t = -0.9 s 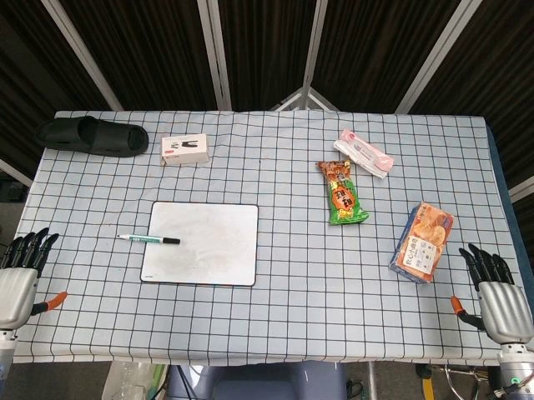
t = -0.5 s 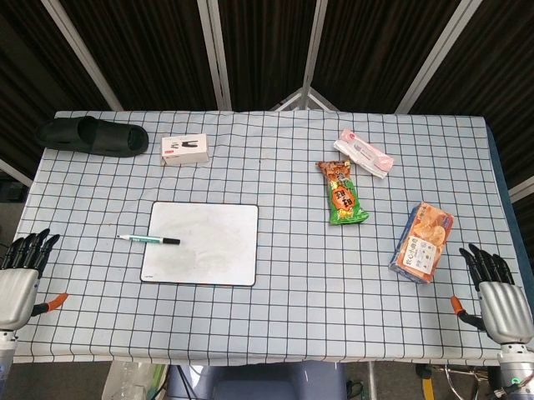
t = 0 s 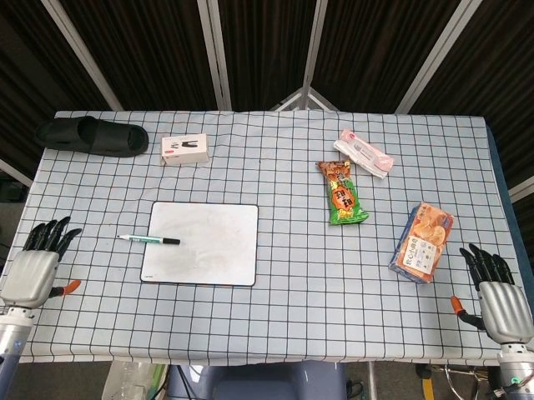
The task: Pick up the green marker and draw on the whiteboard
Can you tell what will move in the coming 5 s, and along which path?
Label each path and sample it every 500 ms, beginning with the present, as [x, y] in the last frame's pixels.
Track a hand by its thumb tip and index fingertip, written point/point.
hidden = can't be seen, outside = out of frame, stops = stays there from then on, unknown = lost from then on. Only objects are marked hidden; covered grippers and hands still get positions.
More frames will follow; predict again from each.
green marker: [149, 239] [149, 239] [149, 239] [149, 239] [154, 234] [179, 226] [210, 225] [224, 228] [224, 231] [203, 218] [203, 219]
left robot hand: [80, 281]/[82, 230] [119, 253]/[124, 229] [145, 244]/[151, 230] [152, 243]/[157, 233] [159, 238]/[162, 230] [184, 230]/[184, 222] [214, 228]/[213, 220] [228, 231]/[227, 222] [229, 233]/[228, 225] [207, 220]/[206, 212] [207, 222]/[206, 214]
right robot hand: [453, 297]/[460, 248] [455, 295]/[463, 247] [457, 293]/[466, 246] [457, 293]/[466, 246] stops

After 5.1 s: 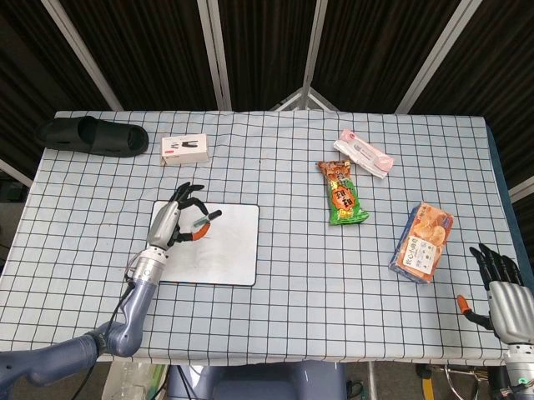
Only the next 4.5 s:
green marker: [204, 220] [213, 225] [213, 227] [210, 229] [203, 232] [185, 229] [163, 239] [147, 245] [144, 250] [146, 252]
left robot hand: [209, 223]/[207, 215] [217, 227]/[215, 220] [217, 230]/[215, 221] [214, 232]/[213, 224] [208, 236]/[205, 227] [191, 231]/[189, 223] [170, 243]/[171, 235] [152, 249]/[154, 241] [146, 258]/[149, 239] [134, 266]/[137, 222]

